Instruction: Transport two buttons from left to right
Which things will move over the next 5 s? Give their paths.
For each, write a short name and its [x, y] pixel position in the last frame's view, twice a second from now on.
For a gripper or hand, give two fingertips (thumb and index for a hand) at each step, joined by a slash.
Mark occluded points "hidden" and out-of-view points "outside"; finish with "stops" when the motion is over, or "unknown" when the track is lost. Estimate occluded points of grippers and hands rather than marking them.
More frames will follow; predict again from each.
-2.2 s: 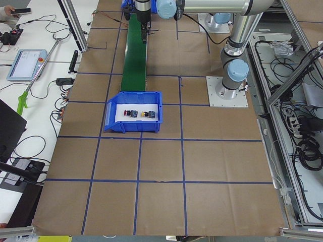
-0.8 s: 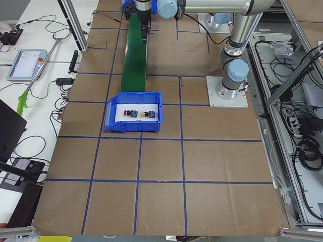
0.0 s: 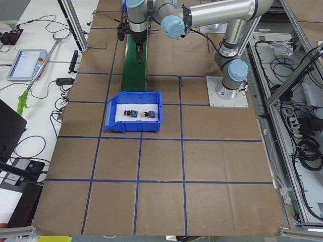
yellow push button: [148, 114] [148, 114] [148, 114] [148, 114] [148, 114] [148, 115] [148, 115] [148, 115] [144, 105] [140, 93] [136, 76]
human hand: outside outside outside outside outside outside outside [15, 5]/[17, 7] [25, 4]/[27, 6] [37, 2]/[40, 5] [34, 4]/[38, 3]
robot's left gripper: [141, 68]/[142, 56] [145, 87]/[146, 73] [146, 101]/[148, 88] [147, 110]/[148, 98] [146, 118]/[147, 105] [148, 120]/[149, 107] [148, 120]/[149, 110] [149, 120]/[149, 115] [146, 113]/[146, 107] [141, 99]/[141, 93] [132, 78]/[133, 72]

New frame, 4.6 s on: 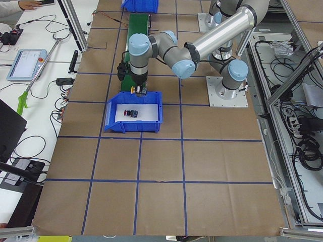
yellow push button: [139, 91] [135, 74] [133, 64] [134, 67] [135, 69] [135, 70] [135, 68] [135, 66] [135, 64] [135, 62] [136, 59]
human hand: [39, 2]/[42, 5] [34, 4]/[37, 3] [33, 5]/[36, 2] [41, 4]/[46, 1] [43, 4]/[49, 1] [43, 4]/[49, 1] [43, 4]/[49, 1] [43, 4]/[49, 1] [43, 4]/[49, 1] [42, 4]/[47, 2] [37, 5]/[41, 5]
robot's left gripper: [139, 96]/[140, 90] [132, 75]/[133, 69] [135, 66]/[136, 61] [136, 70]/[136, 66] [136, 75]/[136, 70] [135, 75]/[135, 68] [130, 67]/[130, 57] [129, 60]/[129, 50] [127, 72]/[127, 61] [129, 90]/[130, 77] [132, 102]/[134, 89]

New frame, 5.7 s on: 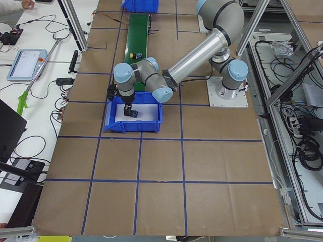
yellow push button: [136, 56] [136, 54] [136, 52] [136, 49] [137, 47] [137, 44] hidden hidden hidden hidden hidden
red push button: [131, 113] [131, 113] [131, 113] [129, 110] [127, 108] [125, 105] [126, 93] [126, 82] [129, 77] [131, 74] [133, 73]
robot's left gripper: [129, 115]/[132, 102] [131, 118]/[133, 106] [131, 121]/[133, 108] [130, 119]/[132, 109] [128, 116]/[129, 111] [125, 109]/[126, 103] [125, 99]/[126, 93] [126, 84]/[127, 78] [129, 70]/[129, 65] [131, 69]/[131, 64] [134, 77]/[134, 73]

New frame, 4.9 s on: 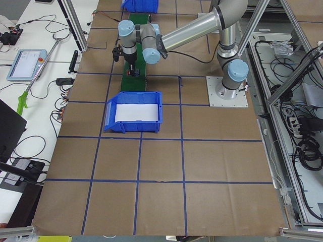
red push button: [133, 73] [134, 73] [134, 73] [135, 73] [135, 70] [135, 68] [135, 66] [136, 63] [136, 61] [136, 59] [136, 57]
robot's left gripper: [134, 75]/[134, 70] [135, 79]/[135, 74] [133, 77]/[133, 68] [130, 70]/[130, 60] [136, 53]/[137, 43] [146, 45]/[147, 35] [148, 44]/[149, 34] stops
robot's right gripper: outside outside outside outside outside [141, 3]/outside [137, 13]/[138, 6] [141, 24]/[142, 17] [141, 25]/[142, 19] [139, 22]/[139, 18] [134, 5]/[134, 2]

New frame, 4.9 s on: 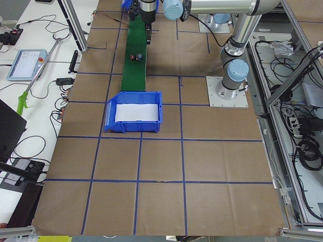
red push button: [136, 57] [136, 55] [137, 54] [137, 52] [137, 49] [137, 46] [137, 44] [137, 42] [138, 40] [138, 38] [138, 36]
robot's right gripper: [135, 12]/[136, 9] outside outside outside [152, 1]/outside [152, 2]/outside outside outside outside outside outside

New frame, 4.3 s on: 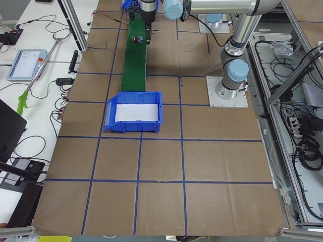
red push button: [138, 39] [138, 37] [138, 35] [138, 33] [138, 31] [139, 29] [139, 27] [139, 25] [139, 23] [139, 21] [139, 20]
robot's right gripper: outside outside [137, 3]/outside [134, 5]/outside [132, 8]/[133, 2] [132, 9]/[133, 3] [132, 9]/[133, 3] [133, 12]/[134, 6] [136, 19]/[138, 13] [137, 23]/[139, 17] [139, 23]/[140, 20]

